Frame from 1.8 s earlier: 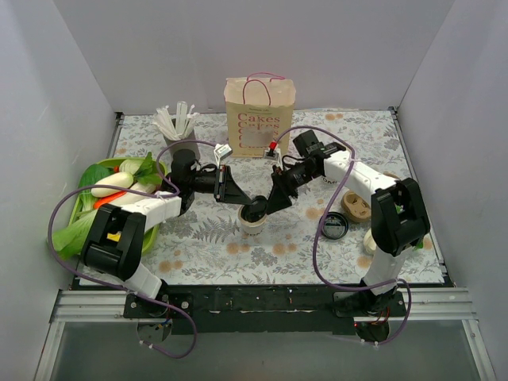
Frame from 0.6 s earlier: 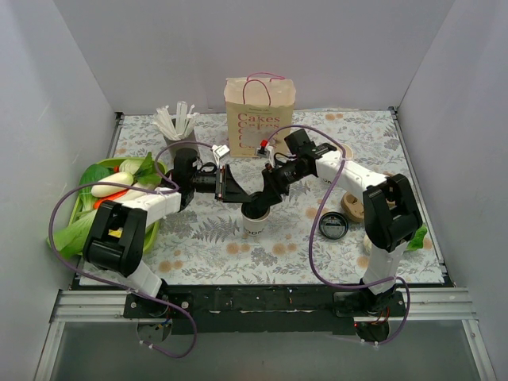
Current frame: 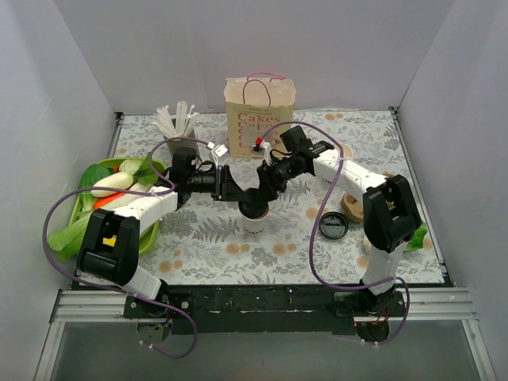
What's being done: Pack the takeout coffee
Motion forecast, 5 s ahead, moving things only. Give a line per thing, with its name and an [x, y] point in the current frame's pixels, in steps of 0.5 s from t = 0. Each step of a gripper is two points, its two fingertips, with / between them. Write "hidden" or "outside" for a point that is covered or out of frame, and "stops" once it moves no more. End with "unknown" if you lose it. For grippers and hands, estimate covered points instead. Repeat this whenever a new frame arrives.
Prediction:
white paper coffee cup: [254, 219] [254, 218] [253, 218] [250, 219] [249, 220] [249, 221] [249, 221] [248, 222] [246, 225] [243, 227] [243, 229]
black plastic lid: [253, 204] [254, 200] [253, 201] [251, 203] [249, 209] [248, 212] [250, 212] [249, 214] [246, 216] [244, 219] [244, 222]
robot's left gripper: [246, 198]/[249, 198] [244, 197]/[248, 197] [243, 195]/[248, 196] [242, 195]/[247, 196] [241, 197]/[246, 198] [240, 199]/[245, 200] [240, 202]/[245, 203] [239, 203]/[245, 203] [239, 205]/[244, 206] [236, 206]/[242, 207] [218, 201]/[219, 201]
robot's right gripper: [255, 203]/[258, 197] [254, 204]/[258, 197] [254, 203]/[258, 196] [254, 203]/[258, 195] [251, 206]/[255, 195] [251, 206]/[255, 195] [251, 207]/[255, 195] [250, 208]/[254, 197] [247, 215]/[251, 202] [245, 220]/[247, 206] [244, 223]/[245, 209]

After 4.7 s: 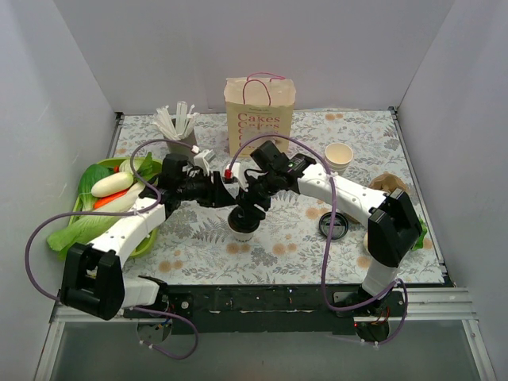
robot's left gripper: [230, 200]/[236, 201] [222, 210]/[223, 210] [233, 225]/[234, 225] [234, 223]/[235, 223] [234, 223]/[234, 223] [225, 218]/[231, 218] [219, 212]/[233, 212] [227, 224]/[235, 221] [227, 235]/[235, 228] [228, 238]/[236, 229] [229, 239]/[236, 230]
robot's right gripper: [245, 221]/[246, 207] [243, 224]/[243, 209] [239, 228]/[238, 213] [236, 230]/[235, 215] [236, 231]/[235, 215] [234, 226]/[231, 209] [249, 207]/[250, 192] [259, 218]/[260, 207] [253, 219]/[255, 212] [251, 218]/[253, 214] [251, 220]/[253, 217]

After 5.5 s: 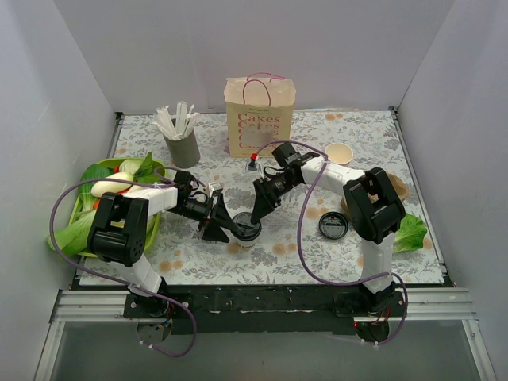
robot's left gripper: [229, 240]/[237, 229] [229, 239]/[237, 228] [231, 216]/[238, 209] [233, 210]/[240, 204] [234, 215]/[240, 209] [236, 218]/[242, 212] stops
robot's right gripper: [251, 221]/[253, 218] [251, 222]/[254, 219] [251, 218]/[254, 215] [257, 214]/[259, 208] [258, 221]/[259, 216] [253, 226]/[256, 222] [253, 226]/[258, 223] [253, 228]/[256, 226] [253, 229]/[257, 225] [252, 230]/[255, 220] [252, 234]/[255, 222]

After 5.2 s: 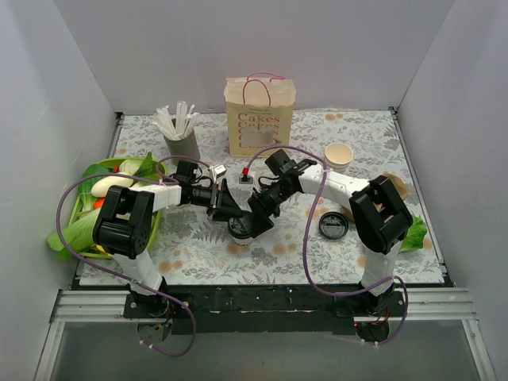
white paper coffee cup: [242, 231] [241, 230] [240, 229] [240, 229] hidden hidden [236, 205] [226, 193] [215, 182] [206, 171] [207, 171]
black plastic lid: [242, 225] [241, 223] [240, 222] [240, 223] [238, 218] [237, 208] [235, 198] [224, 186] [214, 174] [204, 163] [205, 163]
robot's left gripper: [237, 220]/[243, 214] [237, 218]/[243, 212] [234, 198]/[243, 196] [207, 192]/[226, 192] [191, 191]/[214, 189] [189, 191]/[212, 188] [187, 191]/[211, 188] [164, 145]/[192, 141] [162, 143]/[190, 139] [165, 145]/[193, 141] [183, 161]/[207, 161]
robot's right gripper: [252, 235]/[255, 223] [257, 235]/[264, 219] [260, 214]/[259, 192] [254, 232]/[242, 207] [247, 237]/[234, 211] [244, 226]/[236, 203] [240, 215]/[233, 194] [219, 194]/[214, 174] [205, 183]/[200, 163] [208, 183]/[205, 160] [236, 179]/[239, 149]

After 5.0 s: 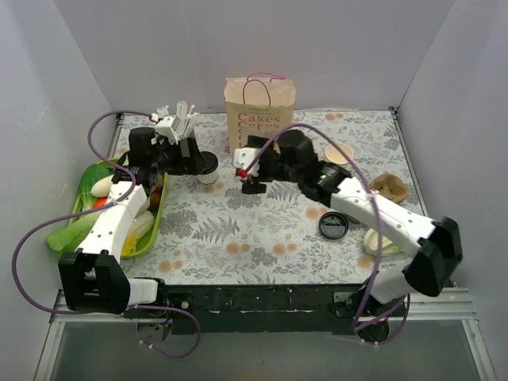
robot's left gripper: [185, 161]/[208, 162] [206, 166]/[226, 174] [210, 169]/[229, 178] [209, 165]/[229, 175] [209, 164]/[229, 174] [209, 165]/[229, 175] [209, 169]/[228, 179] [209, 172]/[228, 182] stops
robot's right gripper: [241, 178]/[245, 148] [356, 176]/[374, 164] [372, 192]/[388, 184] [371, 194]/[383, 181] [378, 195]/[378, 179] [373, 199]/[369, 185] [376, 203]/[371, 190] stops

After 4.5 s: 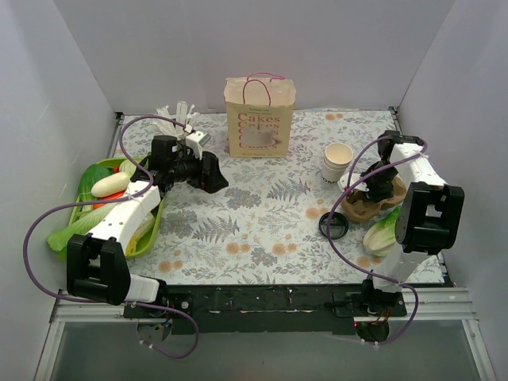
brown cardboard cup carrier: [375, 198] [375, 198] [375, 195] [376, 189] [337, 196] [293, 235] [305, 249] [314, 257] stops
robot's left gripper: [210, 174]/[229, 183] [210, 174]/[229, 183] [210, 174]/[229, 183] [211, 174]/[229, 183] [211, 175]/[230, 183] [205, 175]/[226, 183] [202, 173]/[223, 183] [206, 143]/[228, 153] [205, 140]/[227, 151] [203, 148]/[225, 158] [201, 147]/[223, 157]
robot's right gripper: [376, 202]/[370, 192] [376, 202]/[371, 193] [378, 199]/[374, 191] [379, 192]/[377, 183] [333, 200]/[329, 190] [291, 239]/[287, 231] [310, 259]/[308, 248] [295, 233]/[294, 207] [273, 150]/[279, 121] [258, 120]/[264, 94] [268, 118]/[269, 116]

